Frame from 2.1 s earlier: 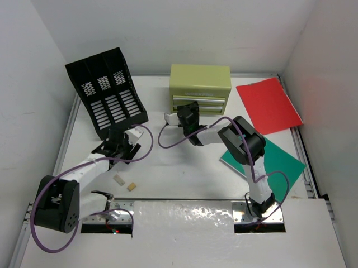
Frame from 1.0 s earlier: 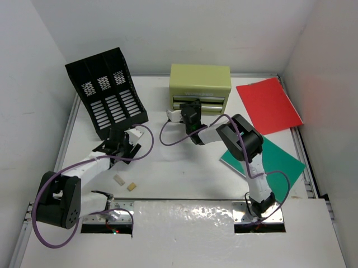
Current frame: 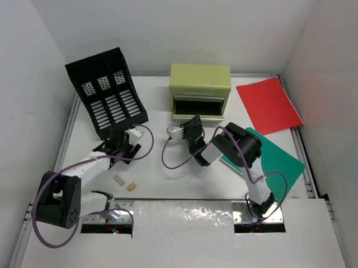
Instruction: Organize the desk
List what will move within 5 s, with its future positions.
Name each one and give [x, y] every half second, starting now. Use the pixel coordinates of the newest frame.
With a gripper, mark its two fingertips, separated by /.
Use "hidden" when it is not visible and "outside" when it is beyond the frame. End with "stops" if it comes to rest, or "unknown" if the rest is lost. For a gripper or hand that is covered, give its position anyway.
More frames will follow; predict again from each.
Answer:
grey eraser: [119, 180] [119, 180] [119, 180] hidden hidden hidden hidden hidden [192, 122] stops
robot's left gripper: [119, 147]/[130, 155] [119, 148]/[129, 156] [120, 149]/[124, 163] [121, 167]/[119, 180] [121, 176]/[121, 177] [148, 122]/[148, 125] [188, 110]/[189, 113] [188, 95]/[196, 115] [83, 96]/[107, 100] [81, 118]/[103, 120] [81, 118]/[104, 120]
robot's right gripper: [197, 117]/[197, 116] [197, 124]/[199, 113] [179, 139]/[188, 120] [186, 158]/[194, 138] [189, 160]/[197, 140] [212, 140]/[230, 129] [226, 137]/[246, 131] [220, 141]/[239, 132] [157, 169]/[157, 149] [138, 190]/[132, 174] [130, 185]/[129, 182]

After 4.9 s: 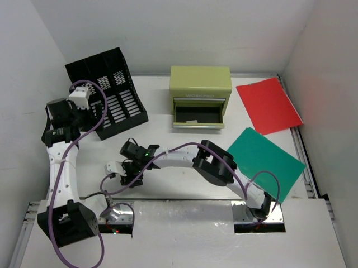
toolbox drawer: [199, 117] [199, 117] [199, 117] [199, 117] [199, 117] [199, 116] [199, 109] stops
tan eraser: hidden [145, 184] hidden hidden hidden [210, 119] hidden hidden hidden hidden hidden
robot's left gripper: [82, 119]/[104, 120] [84, 120]/[106, 123] [88, 122]/[109, 126] [89, 122]/[110, 127] [93, 127]/[113, 131] [94, 127]/[114, 132] [95, 128]/[114, 133] [94, 128]/[113, 133] [95, 128]/[114, 133] [105, 126]/[121, 135] [142, 124]/[153, 139]
robot's right gripper: [131, 186]/[128, 177] [146, 182]/[146, 181] [199, 112]/[200, 111] [200, 116]/[206, 111] [199, 122]/[199, 122] [194, 131]/[194, 131] [200, 114]/[200, 114] [200, 108]/[200, 108] [195, 114]/[199, 110] [232, 141]/[249, 141] [269, 151]/[282, 166]

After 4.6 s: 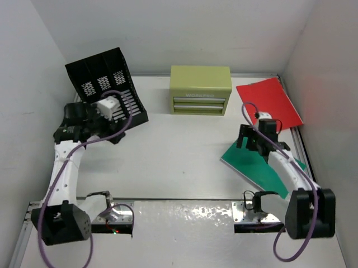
green folder: [263, 164] [263, 164] [263, 164] [256, 155] [249, 147] [246, 144] stops
robot's left gripper: [111, 124]/[126, 134] [146, 126]/[156, 141] [162, 128]/[169, 146] [164, 126]/[171, 143] [179, 137]/[183, 154] [196, 130]/[198, 149] [207, 128]/[209, 148] [204, 119]/[209, 137] [209, 121]/[214, 138] [211, 121]/[216, 138] [213, 122]/[217, 139]
robot's right gripper: [237, 142]/[255, 144] [272, 154]/[284, 171] [286, 171]/[293, 191] [275, 166]/[281, 181] [271, 164]/[272, 170] [269, 164]/[269, 165] [271, 155]/[273, 169] [264, 161]/[266, 175] [261, 161]/[263, 173] [261, 162]/[263, 170] [262, 162]/[263, 167]

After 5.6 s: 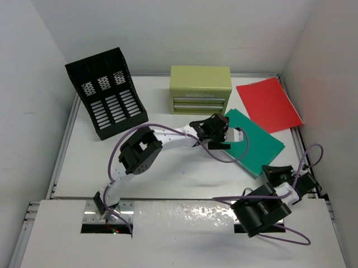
green folder: [245, 142] [245, 141] [246, 138] [245, 138] [241, 140] [240, 141] [242, 121] [219, 82] [152, 43] [38, 63] [72, 59]
robot's left gripper: [217, 126]/[218, 144] [212, 138]/[206, 156] [231, 140]/[226, 158] [241, 143]/[240, 154] [237, 151]/[236, 154] [231, 154]/[231, 156] [241, 129]/[242, 132] [227, 91]/[229, 94] [130, 33]/[134, 34] [33, 55]/[37, 53] [79, 65]/[82, 64]
robot's right gripper: [264, 165]/[264, 165] [265, 162]/[265, 162] [267, 157]/[267, 157] [267, 155]/[267, 155] [269, 151]/[270, 163] [287, 136]/[295, 151] [290, 125]/[301, 140] [293, 126]/[306, 141] [291, 127]/[303, 142] [290, 113]/[302, 126] [279, 112]/[290, 123]

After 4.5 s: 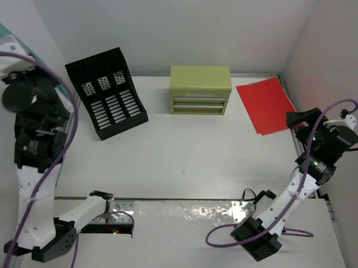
green folder: [31, 64] [75, 59] [75, 60] [72, 64] [79, 75] [86, 83] [86, 82] [86, 82] [85, 80] stops
robot's left gripper: [38, 56]/[42, 55] [78, 65]/[82, 64] [76, 68]/[80, 67] [75, 72]/[79, 72] [81, 80]/[84, 79] [89, 90]/[92, 89] [89, 89]/[92, 89] [90, 88]/[93, 88] [87, 87]/[90, 86] stops
robot's right gripper: [289, 113]/[301, 125] [278, 112]/[290, 123] [279, 112]/[291, 123] [278, 112]/[291, 123] [279, 112]/[292, 123] [281, 112]/[294, 124] [280, 113]/[294, 125] [245, 102]/[260, 104] [147, 109]/[158, 103] [137, 108]/[142, 107] [141, 109]/[141, 109]

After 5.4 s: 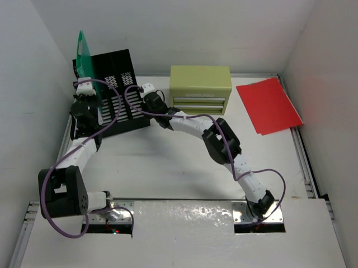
green folder: [89, 79] [91, 82] [92, 89] [94, 95] stops
red folder: [269, 106] [269, 106] [269, 106] [269, 106] [269, 106] [269, 106] [269, 106] [269, 105] [266, 100] [263, 95] [260, 89]
black file rack: [110, 93] [112, 93] [113, 95] [115, 99] stops
robot's left gripper: [90, 86]/[93, 86] [92, 92]/[95, 92] [92, 105]/[104, 103] [81, 91]/[101, 88] [73, 83]/[96, 80] [72, 77]/[96, 74] [88, 86]/[109, 88] [82, 87]/[105, 90] [76, 85]/[100, 87] stops
robot's right gripper: [145, 111]/[145, 111] [146, 113]/[146, 113] [145, 114]/[146, 114] [144, 117]/[147, 116] [144, 112]/[160, 103] [225, 97]/[242, 98] [261, 117]/[269, 127] [275, 119]/[278, 129] [282, 116]/[284, 125] [281, 111]/[283, 118] [270, 107]/[270, 110]

